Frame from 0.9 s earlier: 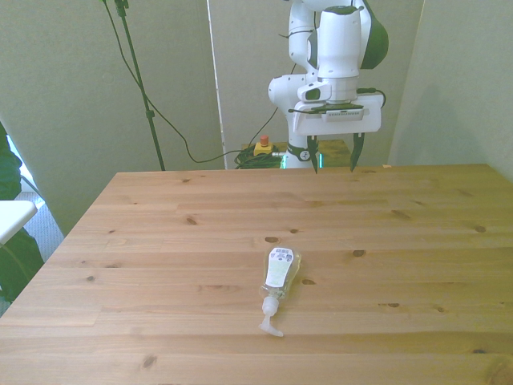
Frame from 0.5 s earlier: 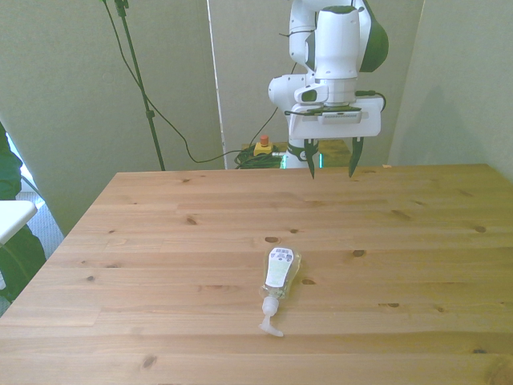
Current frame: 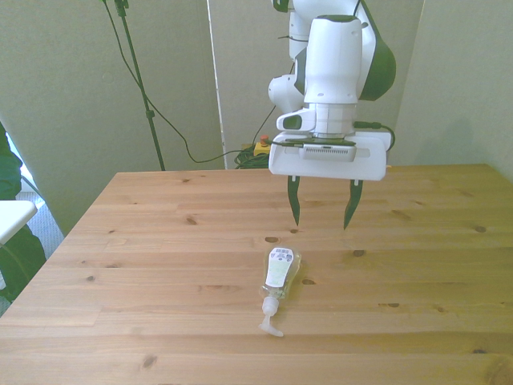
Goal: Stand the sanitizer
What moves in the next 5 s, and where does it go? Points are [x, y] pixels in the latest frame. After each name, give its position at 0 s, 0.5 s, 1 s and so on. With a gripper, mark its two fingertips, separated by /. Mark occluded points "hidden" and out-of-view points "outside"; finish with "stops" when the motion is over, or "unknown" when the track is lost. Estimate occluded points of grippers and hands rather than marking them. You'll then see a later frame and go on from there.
clear sanitizer pump bottle: [278, 282] [278, 282] [278, 282] [278, 282] [278, 282] [278, 282] [287, 279] [309, 271] [331, 262] [337, 264] [340, 264]
robot gripper: [297, 225]/[344, 229] [272, 267]/[322, 278] [253, 289]/[302, 302] [246, 306]/[292, 319] [252, 313]/[287, 323] [258, 320]/[282, 327] [270, 313]/[287, 318] [293, 286]/[307, 290] [315, 260]/[326, 261] [325, 245]/[334, 246] [333, 235]/[342, 236]

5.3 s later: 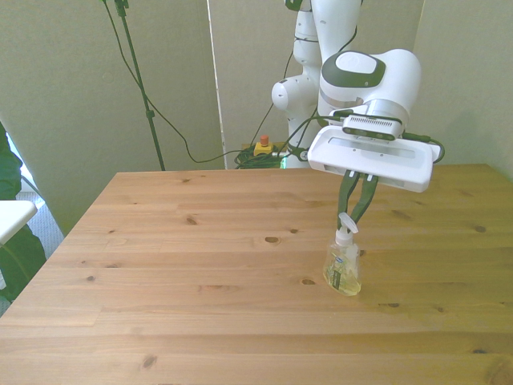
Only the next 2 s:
robot gripper: [339, 230]/[348, 232] [339, 228]/[354, 233] [333, 228]/[370, 239] [333, 228]/[384, 243] [336, 217]/[385, 228]

